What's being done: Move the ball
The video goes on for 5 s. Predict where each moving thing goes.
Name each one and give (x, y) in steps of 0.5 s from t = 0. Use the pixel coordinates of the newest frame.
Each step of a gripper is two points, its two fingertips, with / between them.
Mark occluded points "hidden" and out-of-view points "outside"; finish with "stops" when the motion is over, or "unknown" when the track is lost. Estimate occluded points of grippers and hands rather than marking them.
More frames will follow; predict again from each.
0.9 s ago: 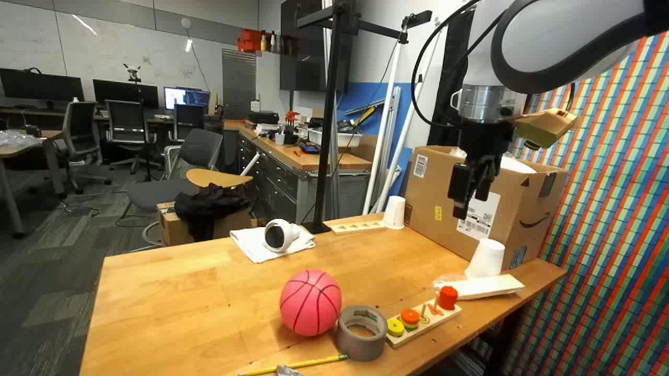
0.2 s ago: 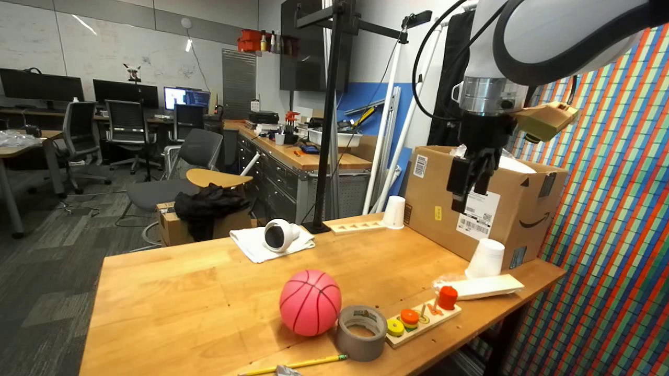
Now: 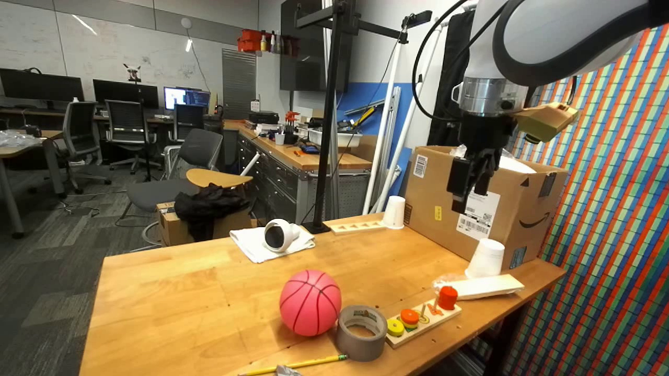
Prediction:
pink basketball: (310, 303) (310, 303) (310, 303) (310, 303) (310, 303) (312, 302) (333, 287) (351, 270) (351, 252) (345, 235) (341, 239)
gripper: (479, 192)/(459, 210) (438, 201)/(418, 219) (366, 240)/(342, 257) (293, 269)/(262, 287) (275, 292)/(242, 313) (266, 321)/(232, 347) (302, 282)/(276, 293) (373, 196)/(356, 207) (380, 205)/(365, 221) (348, 239)/(331, 259) (338, 261)/(321, 282)

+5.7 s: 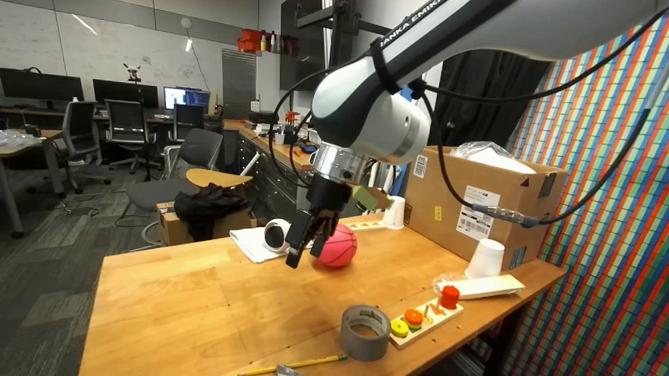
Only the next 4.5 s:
pink basketball: (336, 245) (338, 243) (340, 240) (343, 237) (363, 228) (383, 219) (399, 225) (417, 231) (437, 237) (445, 244)
gripper: (314, 256)/(293, 267) (285, 244)/(262, 250) (274, 235)/(252, 237) (301, 242)/(281, 243) (375, 198)/(359, 205) (394, 165)/(384, 183) (370, 195)/(363, 220) (368, 221)/(357, 246) (387, 248)/(371, 264) (411, 266)/(395, 278)

